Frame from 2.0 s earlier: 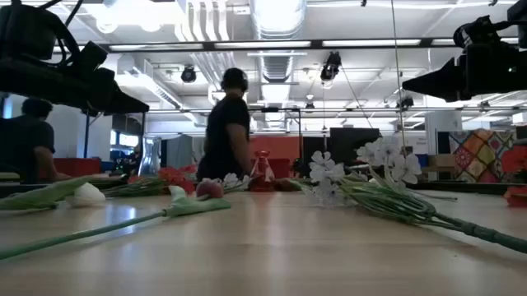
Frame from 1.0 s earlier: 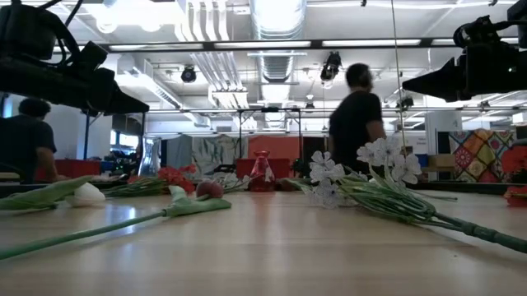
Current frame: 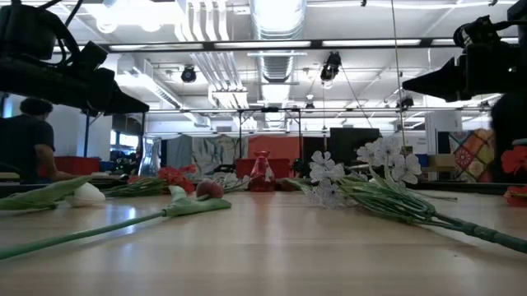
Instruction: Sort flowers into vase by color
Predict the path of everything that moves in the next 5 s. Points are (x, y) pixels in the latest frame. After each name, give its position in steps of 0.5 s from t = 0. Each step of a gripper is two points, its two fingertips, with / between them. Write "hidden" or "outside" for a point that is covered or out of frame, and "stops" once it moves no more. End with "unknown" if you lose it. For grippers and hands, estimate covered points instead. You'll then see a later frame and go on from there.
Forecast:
white tulip: (394, 189) (394, 189) (394, 189) (394, 189) (394, 189) (394, 189) (394, 189) (395, 189) (398, 188) (347, 147) (297, 107)
robot's right gripper: (402, 94)/(402, 94) (402, 94)/(402, 94) (401, 91)/(401, 92) (402, 105)/(402, 105) (397, 135)/(397, 135) (375, 149)/(375, 149) (379, 165)/(391, 165) (386, 189)/(399, 188) (379, 190)/(380, 190) (303, 110)/(303, 110) (270, 68)/(270, 68)

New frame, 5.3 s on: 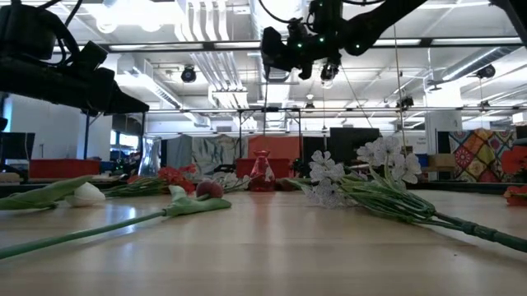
white tulip: (267, 82) (263, 102) (261, 113) (259, 123) (257, 127) (255, 130) stops
red flower bunch: (150, 183) (150, 183) (150, 183) (150, 183) (150, 183) (150, 183) (150, 183) (150, 183) (150, 183) (155, 182) (163, 167)
robot's left gripper: (147, 109)/(147, 109) (147, 109)/(147, 109) (147, 109)/(147, 109) (147, 109)/(147, 109) (147, 109)/(147, 109) (149, 102)/(149, 102) (149, 105)/(149, 105) (123, 148)/(129, 146) (110, 183)/(117, 184) (113, 196)/(121, 197) (128, 181)/(129, 181)
robot's right gripper: (262, 64)/(262, 64) (257, 77)/(257, 77) (257, 99)/(257, 99) (257, 105)/(264, 106) (263, 92)/(270, 94) (283, 110)/(283, 110) (308, 123)/(308, 123) (317, 132)/(318, 132) stops

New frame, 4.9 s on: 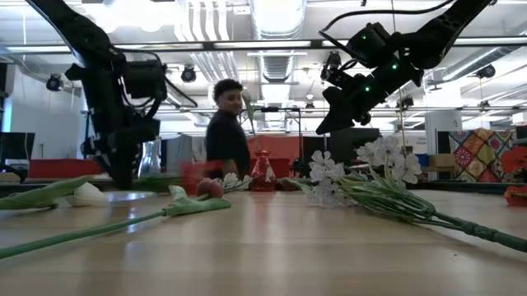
red flower bunch: (161, 180) (170, 116) (166, 61) (159, 43) (166, 70) (160, 82) (155, 92) (150, 99) (144, 100) stops
robot's left gripper: (125, 188)/(126, 188) (156, 131)/(156, 131) (163, 67)/(163, 67) (160, 58)/(160, 58) (165, 83)/(165, 83) (156, 90)/(157, 90) (155, 107)/(158, 107) (150, 106)/(161, 106) (141, 109)/(153, 109) (141, 114)/(153, 115) (141, 115)/(153, 116)
robot's right gripper: (317, 134)/(317, 134) (317, 134)/(317, 134) (314, 130)/(314, 130) (314, 130)/(314, 130) (314, 130)/(314, 130) (314, 129)/(314, 130) (314, 129)/(314, 130) (314, 129)/(314, 130) (313, 127)/(313, 127) (309, 120)/(309, 120) (310, 122)/(310, 122)

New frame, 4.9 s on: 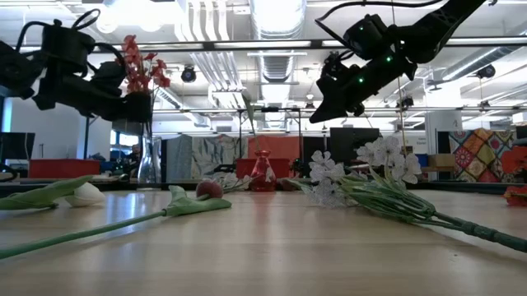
white flower bunch: (399, 196) (399, 196) (399, 196) (399, 196) (399, 196) (399, 196) (399, 196) (391, 196) (384, 197) (332, 158) (253, 95)
robot's left gripper: (140, 115)/(151, 117) (150, 110)/(159, 110) (161, 115)/(164, 111) (160, 118)/(160, 118) (162, 107)/(162, 107) (163, 105)/(163, 105) (164, 117)/(164, 117) (166, 121)/(166, 121) (166, 123)/(166, 123) (168, 123)/(168, 123) (170, 115)/(170, 115)
robot's right gripper: (310, 122)/(310, 122) (311, 124)/(311, 124) (313, 125)/(314, 125) (320, 122)/(320, 122) (333, 132)/(334, 132) (346, 119)/(350, 123) (402, 94)/(421, 110) (403, 169)/(440, 181) (388, 215)/(417, 217) (347, 170)/(348, 170) (253, 110)/(253, 110)

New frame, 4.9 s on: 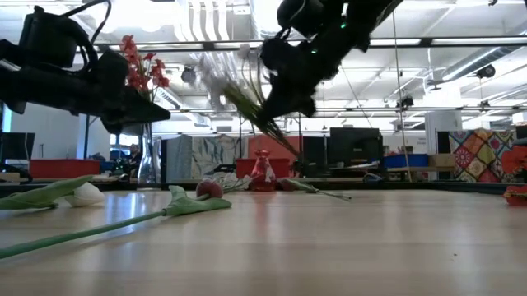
white flower bunch: (249, 105) (268, 56) (269, 76) (266, 93) (261, 104) (257, 116) (254, 120) stops
robot's left gripper: (170, 115)/(170, 115) (170, 113)/(170, 113) (169, 114)/(169, 114) (169, 114)/(169, 114) (169, 114)/(169, 114) (169, 115)/(169, 115) (169, 115)/(169, 115) (168, 121)/(168, 121) (168, 129)/(168, 129) (168, 138)/(168, 138) (169, 145)/(169, 145)
robot's right gripper: (259, 122)/(260, 122) (264, 67)/(264, 67) (266, 83)/(266, 83) (262, 97)/(262, 97) (258, 107)/(258, 107) (256, 112)/(261, 116) (261, 111)/(266, 116) (301, 118)/(303, 119) (425, 127)/(432, 131) outside outside

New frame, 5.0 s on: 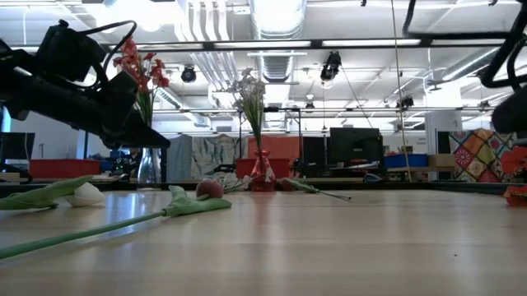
red flower bunch: (520, 179) (487, 153) (453, 127) (345, 77) (267, 39) (232, 31) (225, 27) (207, 15) (184, 4) (172, 8) (176, 18)
robot's left gripper: (169, 145)/(169, 145) (169, 147)/(169, 147) (171, 140)/(171, 140) (183, 91)/(183, 91) (214, 63)/(212, 56) (236, 55)/(234, 45) (231, 48)/(231, 47) (210, 30)/(210, 30) outside (167, 17)/(167, 17) (179, 45)/(179, 45)
robot's right gripper: outside outside (518, 158)/(520, 159) (316, 88)/(317, 89) (252, 39)/(252, 40) (222, 32)/(222, 33) (219, 25)/(220, 27) (234, 20)/(239, 30) (241, 34)/(241, 35) (242, 38)/(242, 38) (242, 41)/(242, 41)

